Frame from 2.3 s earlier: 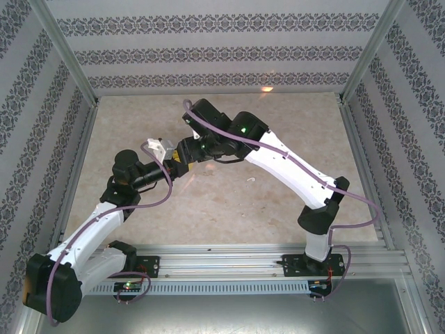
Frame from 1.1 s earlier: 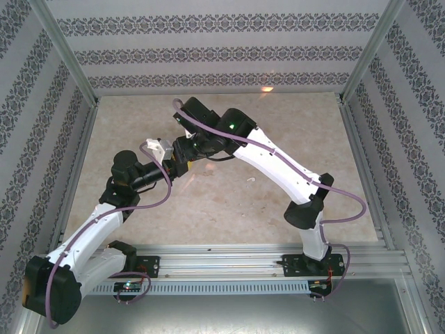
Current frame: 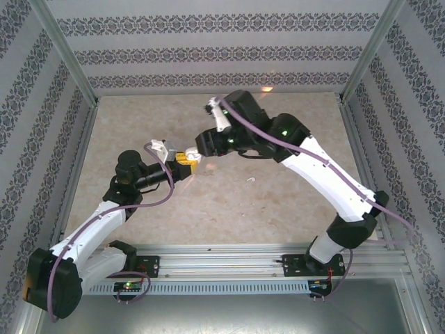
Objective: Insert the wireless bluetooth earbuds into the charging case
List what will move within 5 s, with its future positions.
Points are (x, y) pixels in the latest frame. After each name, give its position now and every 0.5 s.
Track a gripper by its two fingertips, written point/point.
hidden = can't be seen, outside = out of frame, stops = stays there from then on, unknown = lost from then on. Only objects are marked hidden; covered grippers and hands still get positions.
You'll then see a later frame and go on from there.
white rectangular charging case: (193, 155) (204, 166) (211, 171) (211, 170) (211, 170) (211, 170) (210, 170) (209, 169) (209, 168) (210, 159) (211, 151)
white earbud: (251, 180) (251, 180) hidden hidden (249, 178) (248, 177) (247, 177) (246, 177) (243, 174) (231, 158) (219, 141)
robot's left gripper: (194, 158)/(196, 162) (209, 173)/(211, 176) (212, 174)/(214, 177) (211, 173)/(213, 176) (211, 173)/(213, 176) (211, 173)/(213, 176) (211, 173)/(213, 176) (211, 173)/(213, 176) (209, 172)/(211, 175) (211, 165)/(213, 168) (212, 154)/(214, 158)
robot's right gripper: (199, 144)/(210, 140) (245, 156)/(255, 158) (244, 180)/(255, 185) (246, 180)/(255, 184) (244, 174)/(253, 178) (244, 174)/(252, 176) (245, 176)/(251, 177) (246, 176)/(248, 177) (244, 172)/(245, 172) (234, 144)/(234, 144) (221, 140)/(221, 140)

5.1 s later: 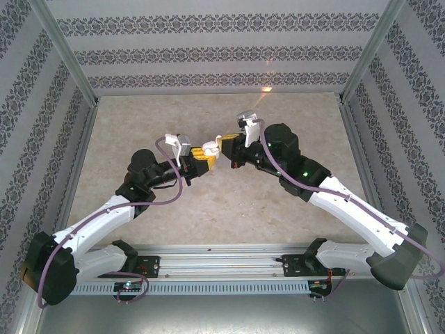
robot's right gripper: (219, 141)/(219, 140) (215, 142)/(215, 142) (215, 144)/(215, 144) (214, 146)/(214, 146) (215, 147)/(215, 147) (217, 148)/(217, 148) (218, 149)/(218, 149) (218, 151)/(220, 149) stops

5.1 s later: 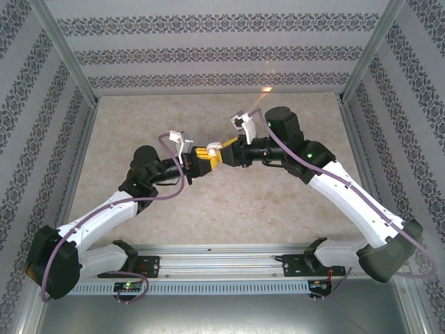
white rectangular charging case: (214, 150) (215, 149) (215, 149) (214, 146) (214, 148) (216, 153) (220, 155) (225, 151) (216, 128) hidden hidden
robot's left gripper: (217, 154)/(218, 157) (217, 154)/(218, 157) (217, 153)/(218, 156) (216, 149)/(217, 153) (214, 152)/(216, 156) (217, 154)/(218, 158) (220, 155)/(221, 159) (225, 153)/(226, 155) (219, 131)/(220, 132) (209, 121)/(211, 121) (208, 138)/(210, 138)
robot's right gripper: (216, 154)/(220, 150) (216, 154)/(222, 149) (215, 153)/(222, 148) (220, 152)/(228, 149) (227, 132)/(231, 131) (213, 142)/(214, 142) (219, 147)/(221, 147) (224, 144)/(226, 143) (239, 137)/(243, 136) (252, 135)/(256, 135) (249, 142)/(254, 143)

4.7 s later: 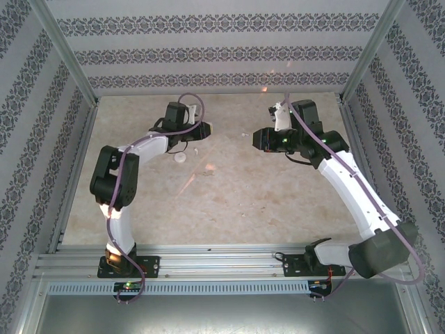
white round charging case: (180, 157) (180, 157) (180, 157) (180, 157) (181, 158) (182, 158) (181, 158) hidden hidden (210, 168) (211, 161)
robot's left gripper: (207, 130)/(210, 130) (206, 139)/(210, 139) (201, 137)/(210, 137) (178, 134)/(191, 134) (175, 154)/(189, 155) (176, 156)/(189, 157) (177, 157)/(188, 159) (189, 170)/(197, 174) (207, 168)/(212, 174) (210, 166)/(213, 174) (213, 167)/(215, 175)
robot's right gripper: (252, 140)/(257, 140) (248, 143)/(252, 144) (248, 143)/(252, 145) (238, 146)/(244, 148) (223, 155)/(230, 157) (224, 156)/(231, 157) (224, 157)/(231, 159) (235, 156)/(242, 159) (223, 163)/(229, 168) (213, 167)/(220, 173) (210, 171)/(214, 175)

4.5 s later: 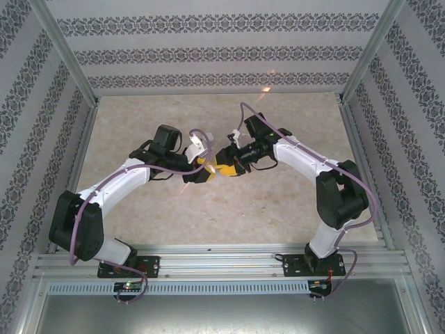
white round charging case: (210, 168) (211, 160) (213, 152) (210, 139) (204, 119) (204, 112) (201, 116) (197, 125) (191, 138) (187, 148) (184, 158)
robot's left gripper: (210, 166)/(213, 174) (213, 167)/(215, 175) (204, 152)/(213, 165) (194, 134)/(203, 133) (197, 125)/(200, 122) (201, 115)/(202, 114) (199, 118)/(200, 118) (195, 127)/(195, 128) (188, 139)/(189, 142) (180, 154)/(182, 157) (176, 162)/(179, 165)
robot's right gripper: (213, 167)/(220, 173) (210, 171)/(214, 175) (212, 166)/(214, 167) (211, 130)/(212, 132) (207, 119)/(207, 120) (205, 112)/(206, 113) (204, 116)/(206, 118) (202, 119)/(205, 121) (205, 125)/(208, 128) (206, 129)/(212, 131) (190, 143)/(197, 143)

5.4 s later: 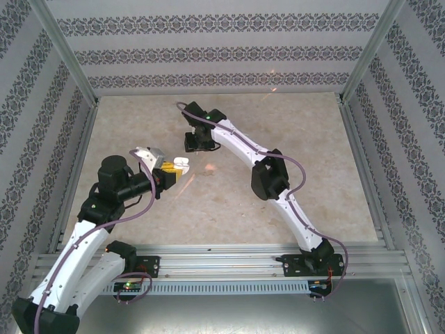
white round charging case: (181, 166) (182, 168) (184, 171) (186, 173) (207, 184) (216, 188) (213, 186) (211, 186) (211, 187) (213, 185) (220, 171)
white earbud: (196, 151) hidden hidden hidden hidden hidden (236, 185) (236, 185) (238, 183) (239, 182) hidden
robot's left gripper: (177, 168)/(179, 170) (178, 169)/(181, 172) (180, 173)/(182, 175) (181, 173)/(183, 176) (206, 184)/(208, 187) (212, 188)/(214, 191) (208, 187)/(210, 190) (207, 188)/(209, 191) (207, 189)/(209, 192) (209, 188)/(210, 191) (217, 174)/(219, 177)
robot's right gripper: (191, 149)/(200, 149) (191, 148)/(199, 148) (194, 150)/(198, 150) (207, 161)/(208, 161) (235, 183)/(238, 183) (232, 185)/(239, 184) (229, 178)/(238, 177) (232, 183)/(239, 182) (234, 184)/(237, 184) (237, 168)/(238, 168) (233, 149)/(234, 149)

